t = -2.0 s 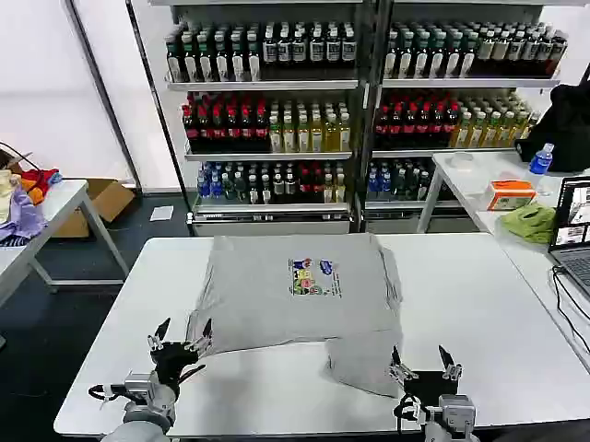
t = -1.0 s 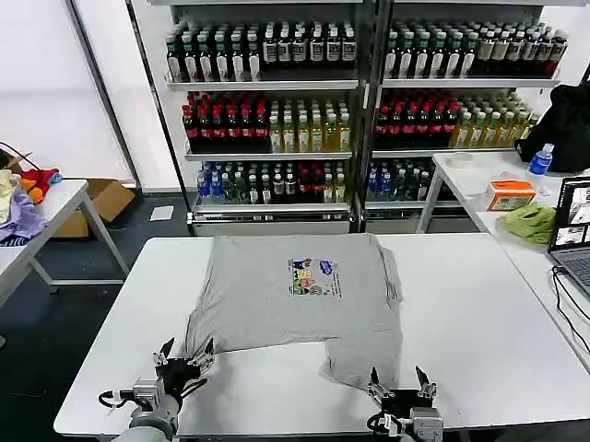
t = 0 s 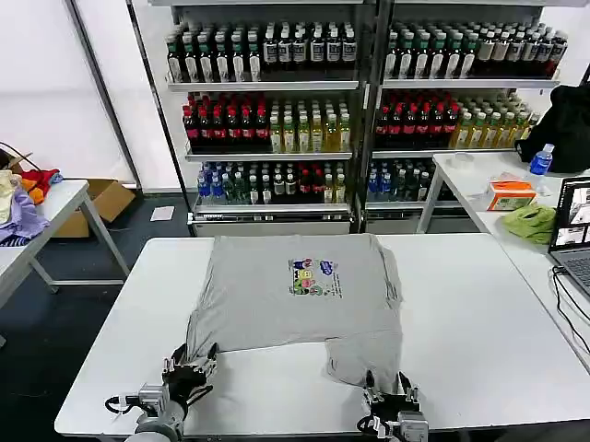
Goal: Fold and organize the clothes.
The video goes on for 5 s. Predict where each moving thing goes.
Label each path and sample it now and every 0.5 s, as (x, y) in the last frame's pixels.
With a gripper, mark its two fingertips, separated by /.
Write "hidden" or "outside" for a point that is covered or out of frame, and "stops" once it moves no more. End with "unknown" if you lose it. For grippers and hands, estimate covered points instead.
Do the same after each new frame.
gray printed T-shirt: (302, 296) (302, 295) (302, 294) (301, 286) (300, 277) (300, 271) stops
robot's left gripper: (203, 347)/(204, 347) (209, 348)/(209, 348) (207, 326)/(207, 326) (209, 300)/(209, 300) (214, 280)/(214, 280) (220, 269)/(220, 269) (210, 264)/(238, 262) (204, 262)/(232, 260) (201, 272)/(229, 271) (203, 278)/(231, 277) (204, 282)/(228, 283)
robot's right gripper: (382, 377)/(382, 377) (382, 374)/(382, 374) (391, 338)/(391, 338) (394, 304)/(394, 304) (392, 272)/(392, 272) (385, 251)/(385, 251) (361, 246)/(391, 244) (356, 238)/(386, 239) (374, 258)/(405, 258) (386, 279)/(416, 278) (379, 288)/(408, 288)

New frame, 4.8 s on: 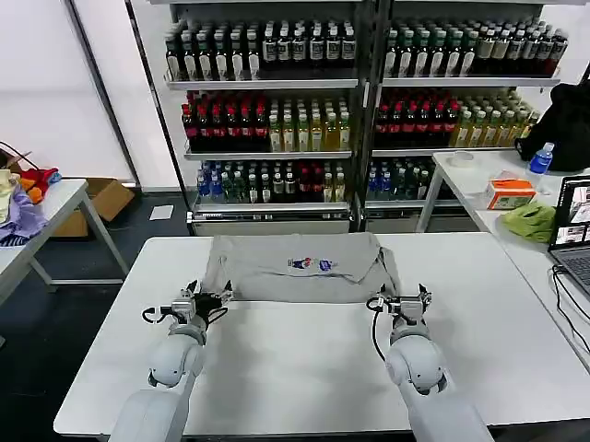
gray printed T-shirt: (300, 268) (300, 268) (301, 271) (303, 277) (307, 294) (314, 332) (317, 350) stops
robot's left gripper: (202, 280)/(231, 280) (215, 288)/(216, 288) (216, 295)/(216, 295) (214, 297)/(215, 297) (203, 315)/(204, 315) (187, 376)/(219, 378) (190, 396)/(227, 398) (188, 374)/(226, 375) (190, 348)/(227, 349) (198, 331)/(233, 333) (213, 317)/(245, 321)
robot's right gripper: (381, 284)/(411, 283) (391, 297)/(391, 297) (388, 310)/(388, 310) (393, 312)/(393, 312) (419, 337)/(419, 337) (423, 378)/(464, 381) (423, 394)/(465, 395) (429, 372)/(471, 374) (427, 352)/(466, 353) (414, 323)/(449, 323) (396, 286)/(428, 287)

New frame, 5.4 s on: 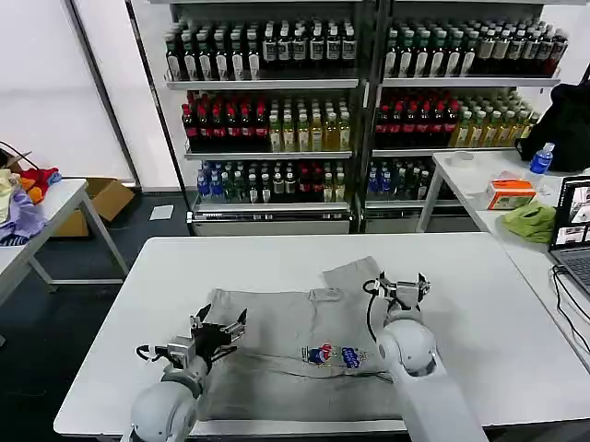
gray printed T-shirt: (317, 352) (317, 352) (317, 352) (317, 352) (317, 352) (318, 352) (318, 353) (318, 356) (318, 361) (318, 368) (319, 375)
robot's left gripper: (216, 302)/(247, 306) (206, 286)/(234, 289) (203, 282)/(231, 285) (205, 287)/(232, 290) (220, 289)/(220, 289) (227, 294)/(227, 295) (227, 289)/(227, 289) (226, 284)/(226, 284) (224, 302)/(224, 302) (223, 319)/(223, 319) (226, 340)/(226, 340)
robot's right gripper: (379, 260)/(409, 261) (362, 251)/(390, 252) (359, 252)/(386, 254) (358, 260)/(384, 261) (369, 263)/(369, 263) (366, 270)/(366, 270) (367, 264)/(367, 264) (373, 251)/(373, 251) (396, 285)/(396, 285) (423, 311)/(423, 311) (427, 334)/(427, 334)

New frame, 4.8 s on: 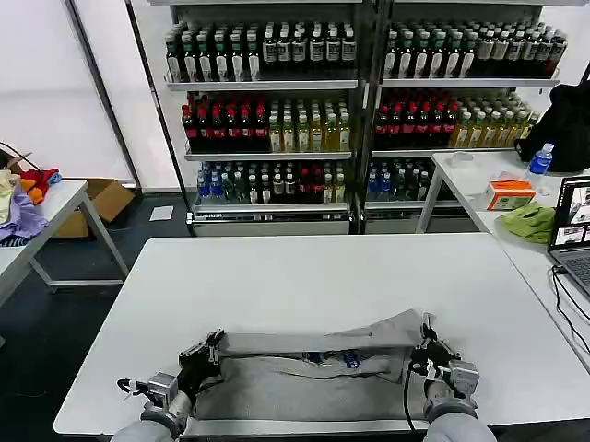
gray printed T-shirt: (319, 374) (320, 376) (320, 376) (320, 377) (320, 377) (320, 377) (320, 377) (319, 376) (301, 371) (215, 357) (172, 350)
robot's left gripper: (225, 333)/(225, 333) (224, 342)/(224, 342) (222, 344)/(222, 344) (204, 343)/(235, 352) (191, 332)/(225, 339) (193, 341)/(227, 344) (204, 351)/(227, 352) (222, 362)/(222, 362) (209, 356)/(209, 356) (114, 321)/(115, 321) (57, 300)/(58, 300)
robot's right gripper: (425, 327)/(425, 327) (426, 343)/(426, 343) (425, 353)/(425, 353) (406, 355)/(442, 359) (419, 335)/(458, 340) (424, 316)/(465, 322) (424, 315)/(464, 321) (426, 312)/(466, 317) (425, 312)/(465, 318) (422, 311)/(461, 316) (423, 317)/(462, 322)

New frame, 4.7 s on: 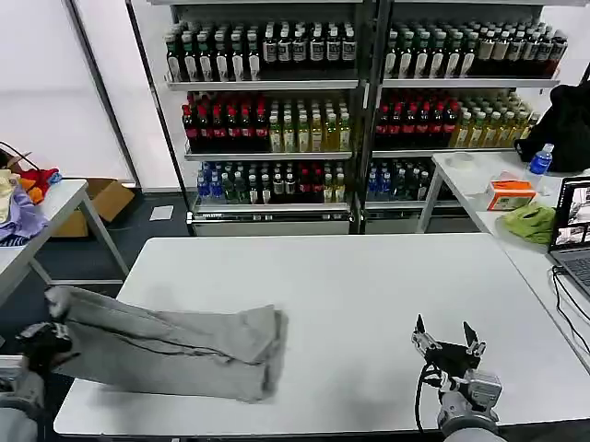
gray printed T-shirt: (166, 349) (176, 351) (187, 351) (197, 351) (197, 352) (197, 352) (197, 352) (197, 352) (197, 352) (195, 351) (190, 351)
robot's left gripper: (63, 304)/(63, 304) (98, 307)/(99, 307) (193, 321)/(193, 321) (218, 318)/(250, 325) (237, 326)/(268, 333) (240, 305)/(267, 301) (173, 304)/(204, 299) (149, 318)/(182, 315) (146, 330)/(178, 327) (164, 337)/(165, 337) (160, 339)/(161, 339)
robot's right gripper: (421, 313)/(460, 319) (426, 319)/(465, 325) (430, 325)/(470, 333) (432, 332)/(472, 340) (428, 333)/(468, 341) (421, 330)/(460, 336) (415, 327)/(453, 332) stops

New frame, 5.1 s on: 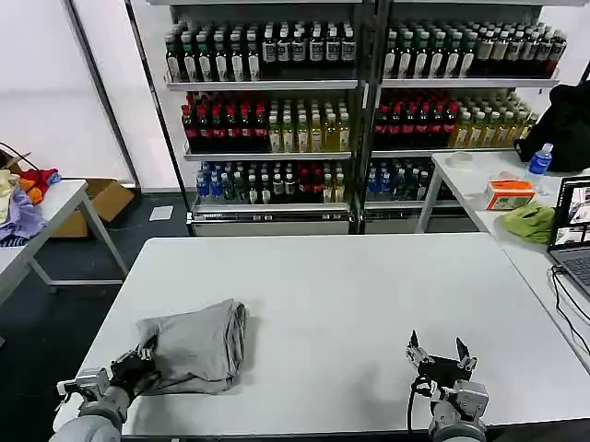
gray printed T-shirt: (189, 351) (107, 331) (131, 330) (182, 329) (233, 329) (247, 330) (251, 332) (255, 333) (256, 333) (255, 333) (277, 330)
robot's left gripper: (155, 336)/(155, 336) (69, 297)/(70, 297) (143, 297)/(143, 297) (256, 314)/(257, 314) (267, 297)/(298, 300) (251, 286)/(281, 284) (195, 278)/(226, 273) (173, 283)/(205, 277) (167, 286)/(199, 279) (163, 287)/(195, 279) (168, 289)/(200, 281)
robot's right gripper: (415, 327)/(453, 333) (414, 323)/(452, 329) (424, 327)/(462, 334) (426, 334)/(464, 343) (417, 334)/(454, 342) (388, 325)/(422, 332) (333, 304)/(363, 311) (300, 308)/(330, 312) (295, 314)/(307, 315) (300, 321)/(300, 321) (321, 319)/(321, 319)

